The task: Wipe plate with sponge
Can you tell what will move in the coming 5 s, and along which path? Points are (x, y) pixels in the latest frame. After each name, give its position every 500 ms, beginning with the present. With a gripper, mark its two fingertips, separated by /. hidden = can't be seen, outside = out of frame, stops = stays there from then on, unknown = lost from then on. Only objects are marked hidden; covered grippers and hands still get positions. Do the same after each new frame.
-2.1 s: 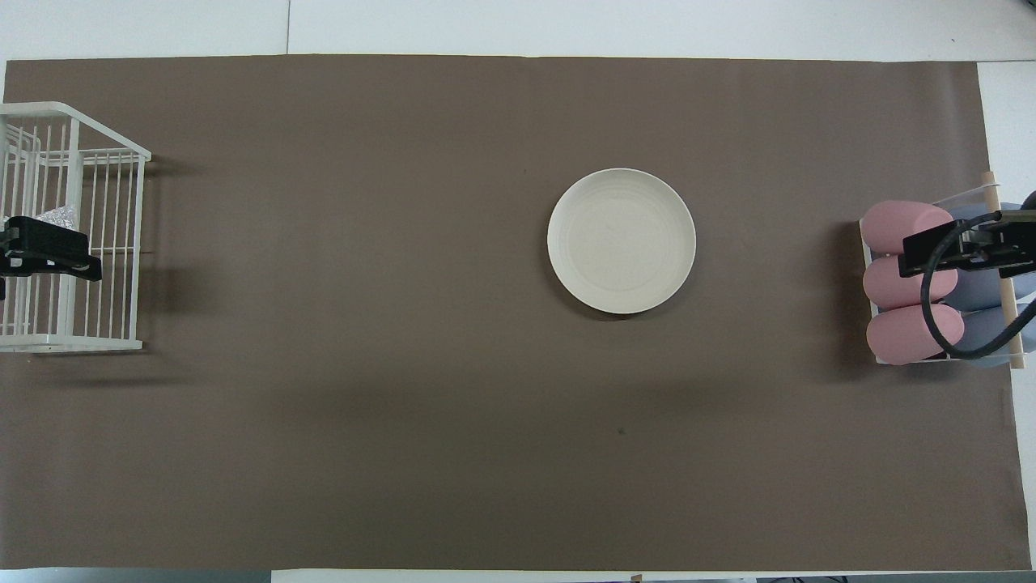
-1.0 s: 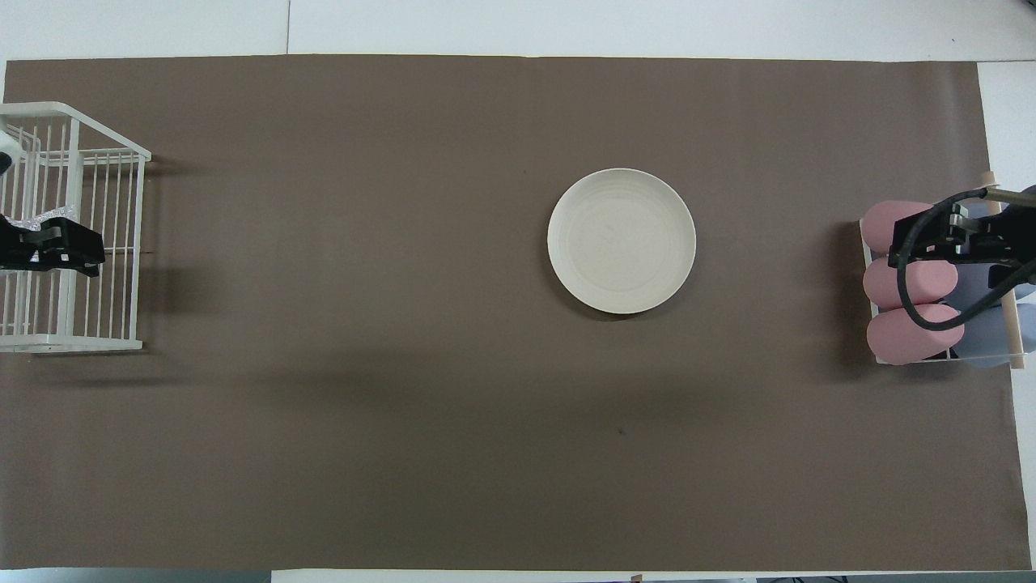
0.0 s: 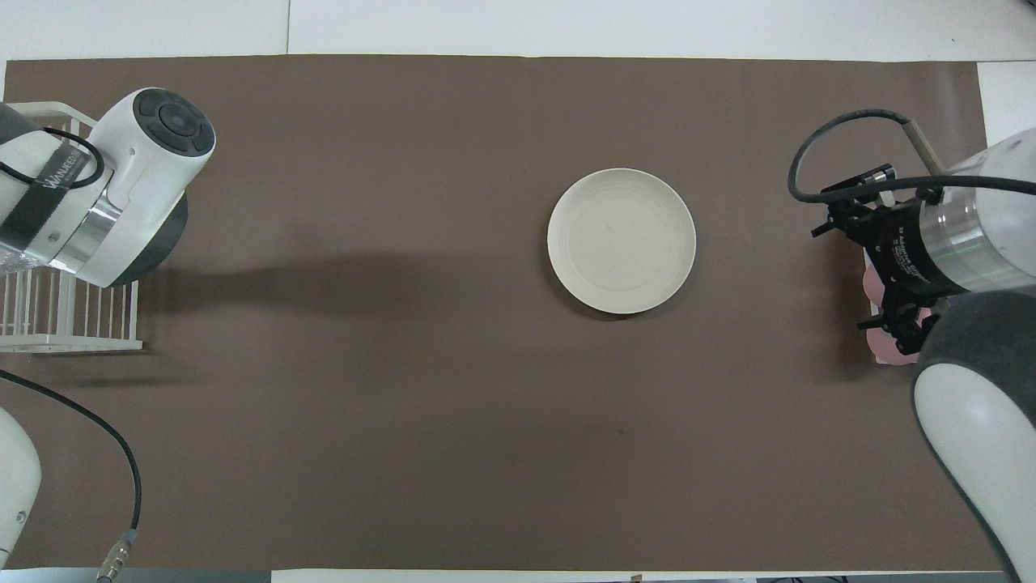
silver mesh sponge: hidden hidden hidden hidden (135, 253) (183, 264) (275, 311) (355, 354) (383, 369) stops
robot's left gripper: (100, 241)/(14, 231) (64, 242)/(31, 238) (48, 240)/(44, 240) (48, 228)/(45, 228) (118, 227)/(115, 228) (153, 245)/(152, 247) (239, 296)/(239, 298) (319, 352)/(320, 353) (346, 363)/(347, 363) (354, 368)/(355, 368) (354, 367)/(354, 368)
robot's right gripper: (866, 316)/(822, 233) (835, 330)/(803, 243) (789, 334)/(773, 242) (690, 369)/(674, 275) (581, 345)/(576, 255) (554, 329)/(550, 238) (548, 323)/(544, 233) (515, 340)/(508, 251) (465, 387)/(457, 300) (424, 420)/(416, 334) (424, 416)/(418, 341)

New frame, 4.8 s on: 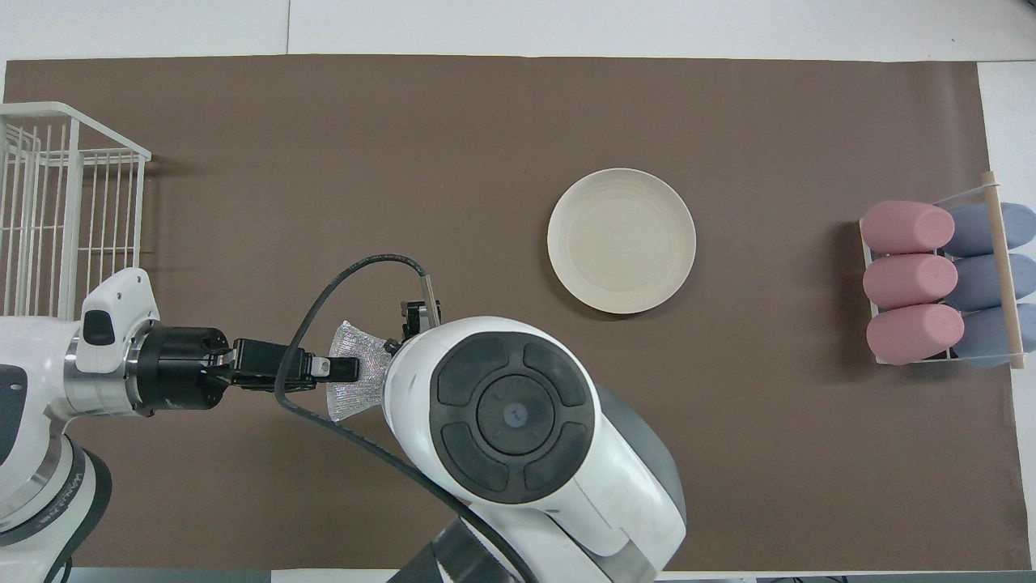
silver mesh sponge: (388, 369) (390, 372) (396, 374) (500, 309) (595, 279) (596, 281) (635, 269) (605, 273) (600, 273) (631, 263) (587, 259)
round white plate: (622, 240) (622, 240) (622, 240) (622, 240) (622, 240) (622, 240) (622, 240) (622, 240) (621, 238) (616, 233) (596, 222)
robot's left gripper: (354, 367)/(354, 368) (354, 369)/(355, 370) (356, 373)/(358, 376) (330, 387)/(326, 403) (307, 387)/(278, 399) (244, 376)/(196, 384) (209, 344)/(150, 354) (207, 340)/(148, 350) stops
robot's right gripper: (423, 424)/(415, 338) (422, 393)/(419, 360) (425, 377)/(424, 367) (514, 311)/(512, 301) (633, 263)/(631, 255) (612, 275)/(609, 269) (665, 254)/(662, 248) (621, 267)/(618, 261) (637, 254)/(634, 249) (668, 244)/(664, 239) (603, 266)/(600, 260)

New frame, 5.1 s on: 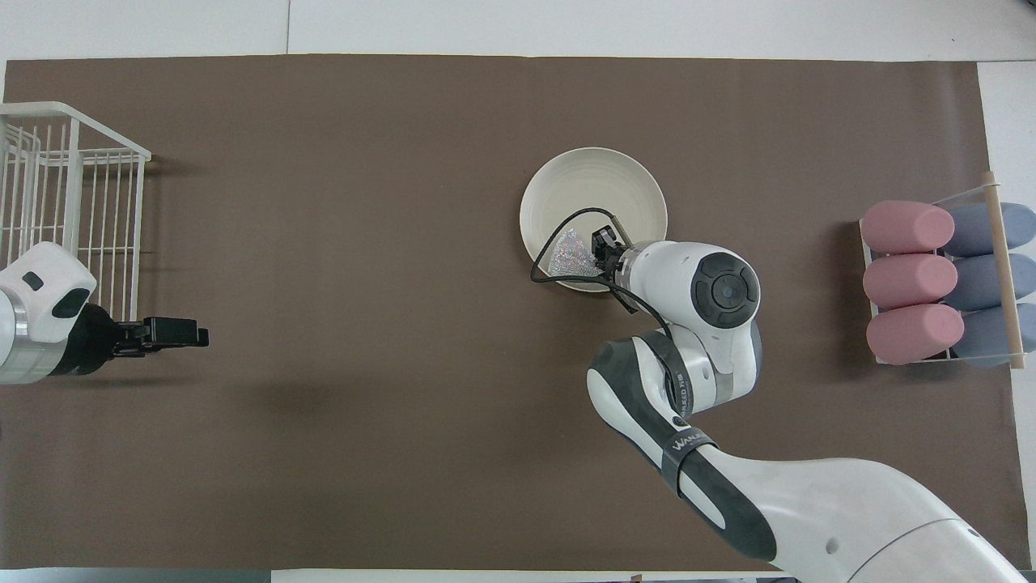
silver mesh sponge: (578, 259) (569, 271) (557, 290) (530, 326) (500, 340) hidden hidden hidden hidden (382, 338) (286, 326)
robot's left gripper: (201, 337)/(141, 348) (201, 337)/(141, 348) (222, 312)/(176, 337) (256, 267)/(242, 308) (317, 269)/(317, 310) (389, 300)/(381, 333) (409, 297)/(402, 325) (418, 323)/(417, 324) (414, 327)/(413, 328) (355, 324)/(354, 325) (258, 311)/(256, 312)
robot's right gripper: (600, 267)/(597, 261) (594, 271)/(590, 264) (583, 288)/(579, 279) (580, 327)/(576, 316) (507, 350)/(505, 339) (485, 335)/(483, 325) (479, 343)/(477, 333) (479, 342)/(477, 332) (492, 351)/(483, 312) (656, 319)/(608, 238) (834, 282)/(752, 230)

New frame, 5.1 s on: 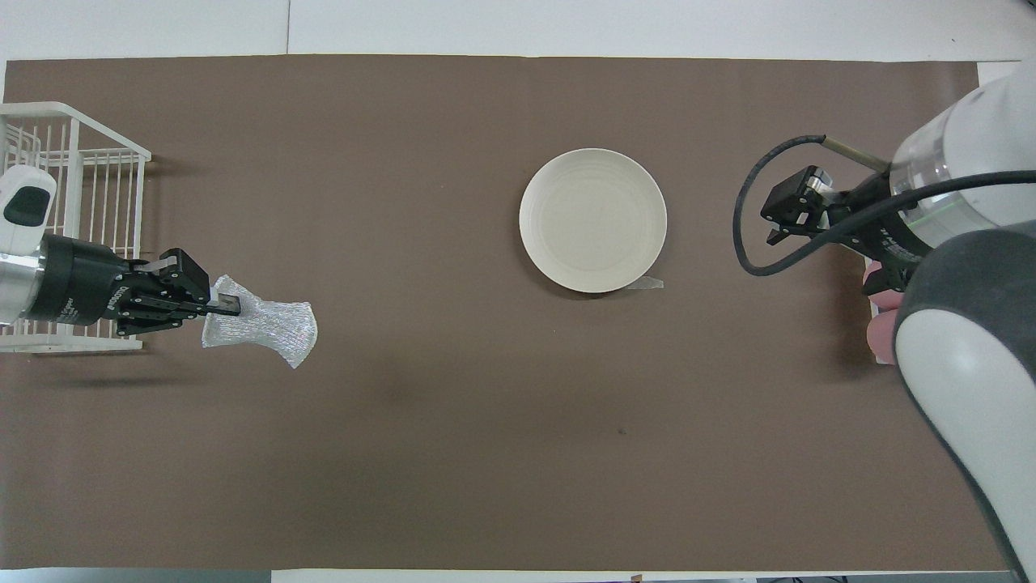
silver mesh sponge: (259, 322) (143, 311) (18, 314) hidden hidden hidden hidden hidden hidden (45, 254) (45, 254)
robot's left gripper: (232, 306)/(230, 307) (130, 284)/(126, 285) (9, 285)/(4, 285) outside (27, 247)/(23, 247) (51, 258)/(47, 258) (71, 245)/(27, 248) (92, 230)/(5, 237) (59, 206)/outside outside (59, 305)/outside
robot's right gripper: (865, 281)/(778, 236) (921, 276)/(824, 264) (962, 283)/(866, 284) (969, 275)/(874, 280) (1002, 271)/(908, 277) (1007, 273)/(915, 281) (1014, 272)/(921, 278) (1017, 261)/(923, 266) stops

